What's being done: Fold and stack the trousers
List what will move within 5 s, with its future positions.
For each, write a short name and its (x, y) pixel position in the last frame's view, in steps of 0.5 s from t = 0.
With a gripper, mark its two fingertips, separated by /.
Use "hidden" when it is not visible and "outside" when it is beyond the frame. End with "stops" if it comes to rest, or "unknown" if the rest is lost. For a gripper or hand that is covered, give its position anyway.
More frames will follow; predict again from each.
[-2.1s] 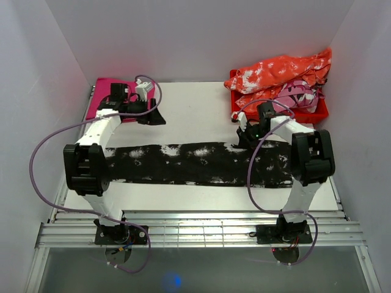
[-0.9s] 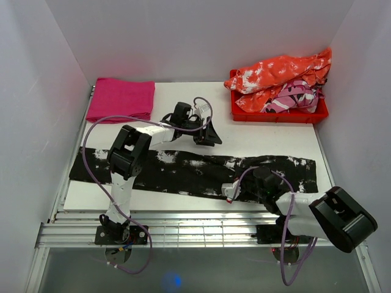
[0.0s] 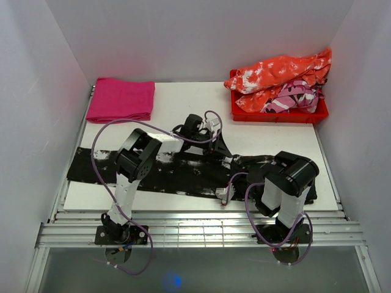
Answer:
robot's left gripper: (224, 161)/(232, 157) (233, 156)/(238, 149) (229, 136)/(231, 130) (218, 149)/(224, 146) (228, 159)/(234, 155) (237, 151)/(241, 145) (225, 121)/(229, 116) (198, 102)/(206, 103) (194, 141)/(201, 146) (229, 130)/(235, 134) (237, 148)/(242, 151)
robot's right gripper: (231, 163)/(231, 162) (231, 163)/(228, 155) (231, 163)/(229, 157) (230, 163)/(230, 163) (230, 163)/(230, 163) (230, 164)/(229, 162) (230, 163)/(227, 153) (239, 131)/(246, 116) (264, 157)/(273, 146) (281, 174)/(287, 170) (309, 178)/(324, 177)

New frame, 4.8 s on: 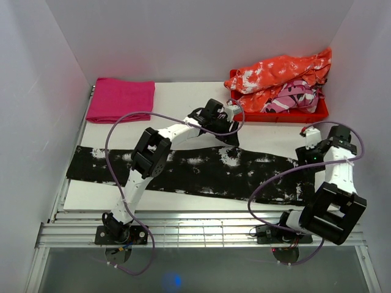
black and white tie-dye trousers: (196, 173) (196, 172) (195, 171) (195, 167) (200, 165) (202, 164) (208, 164) (213, 163) (215, 162) (214, 162) (190, 161)
robot's left gripper: (233, 141)/(239, 145) (237, 151)/(239, 151) (234, 145)/(234, 145) (233, 140)/(233, 140) (218, 123)/(231, 128) (159, 104)/(173, 105) (79, 150)/(93, 143) (75, 167)/(88, 161) (87, 165)/(97, 162) (94, 162)/(94, 162) (69, 143)/(69, 143)
robot's right gripper: (300, 172)/(313, 169) (302, 182)/(314, 182) (305, 183)/(305, 183) (310, 176)/(310, 176) (312, 177)/(314, 177) (292, 152)/(309, 144) (274, 174)/(288, 167) (286, 168)/(302, 161) (298, 143)/(316, 136) (308, 156)/(328, 151) (300, 165)/(318, 159)

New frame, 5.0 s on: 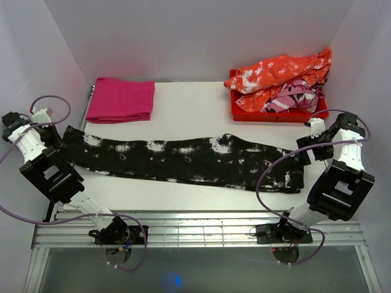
black and white tie-dye trousers: (190, 161) (206, 162) (211, 162) (215, 162) stops
robot's left gripper: (67, 146)/(67, 146) (131, 133)/(131, 133) (178, 136)/(178, 136) (195, 150)/(195, 150) (200, 159)/(201, 158) (189, 140)/(201, 139) (146, 145)/(151, 141) (149, 157)/(152, 152) (144, 168)/(146, 160) (149, 144)/(151, 140) (150, 142)/(152, 136)
robot's right gripper: (301, 164)/(320, 158) (293, 171)/(309, 168) (291, 174)/(307, 172) (291, 174)/(307, 173) (291, 175)/(306, 174) (277, 152)/(291, 147) (219, 148)/(227, 145) (196, 160)/(201, 159) (197, 167)/(202, 168) (197, 164)/(201, 163) (198, 168)/(201, 167)

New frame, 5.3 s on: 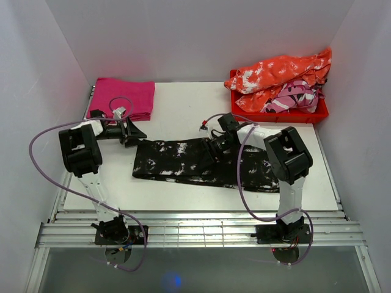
black and white tie-dye trousers: (217, 163) (217, 163) (217, 163) (210, 161) (191, 156) (191, 154) (201, 155) (209, 156) (215, 158) (217, 159) (218, 159)
robot's left gripper: (143, 142)/(146, 136) (128, 167)/(134, 162) (134, 162)/(138, 157) (139, 158)/(139, 158) (118, 136)/(118, 136) (127, 126)/(127, 126) (180, 128)/(180, 128) (221, 142)/(221, 142) (244, 152)/(244, 152) (253, 162)/(253, 162) (259, 161)/(259, 161)
robot's right gripper: (199, 167)/(203, 165) (244, 138)/(254, 134) (302, 164)/(316, 168) (299, 174)/(310, 180) (277, 166)/(285, 174) (261, 164)/(264, 167) (259, 165)/(259, 165) (257, 165)/(257, 165) stops

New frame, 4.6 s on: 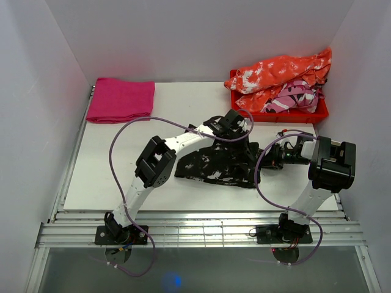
black and white tie-dye trousers: (217, 159) (218, 159) (219, 159) (220, 159) (220, 159) (220, 157) (220, 155) (220, 154) (219, 154) (218, 153) (213, 149)
robot's left gripper: (254, 162)/(254, 162) (259, 161)/(259, 161) (258, 164)/(260, 163) (243, 152)/(255, 148) (198, 134)/(202, 130) (200, 144)/(202, 139) (190, 147)/(192, 143) (195, 170)/(197, 165) (176, 161)/(180, 156) (178, 131)/(182, 130) (198, 138)/(201, 135)
robot's right gripper: (256, 165)/(256, 165) (256, 165)/(256, 165) (256, 165)/(256, 165) (274, 146)/(279, 147) (243, 154)/(250, 152) (241, 165)/(250, 167) (242, 156)/(251, 153) (236, 172)/(243, 173) (231, 163)/(238, 163) (238, 140)/(249, 132) (250, 147)/(254, 147)

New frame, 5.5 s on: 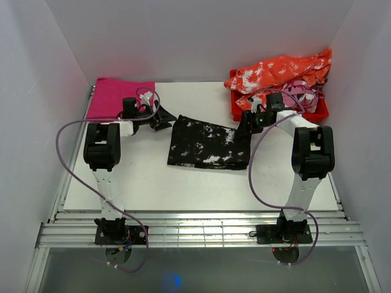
robot's left gripper: (172, 125)/(177, 119) (135, 98)/(153, 100) (145, 139)/(159, 133) (153, 139)/(167, 135) (149, 146)/(164, 142) (161, 154)/(173, 149) (165, 162)/(174, 156) (164, 164)/(173, 157) (164, 163)/(174, 156) (163, 158)/(174, 152) (170, 156)/(170, 156)
robot's right gripper: (235, 134)/(243, 133) (252, 113)/(270, 105) (244, 161)/(259, 164) (237, 158)/(250, 165) (237, 157)/(241, 159) (238, 158)/(239, 159) (233, 158)/(247, 163) (229, 160)/(242, 170) (233, 164)/(236, 166) (234, 165)/(235, 165) (231, 160)/(233, 160)

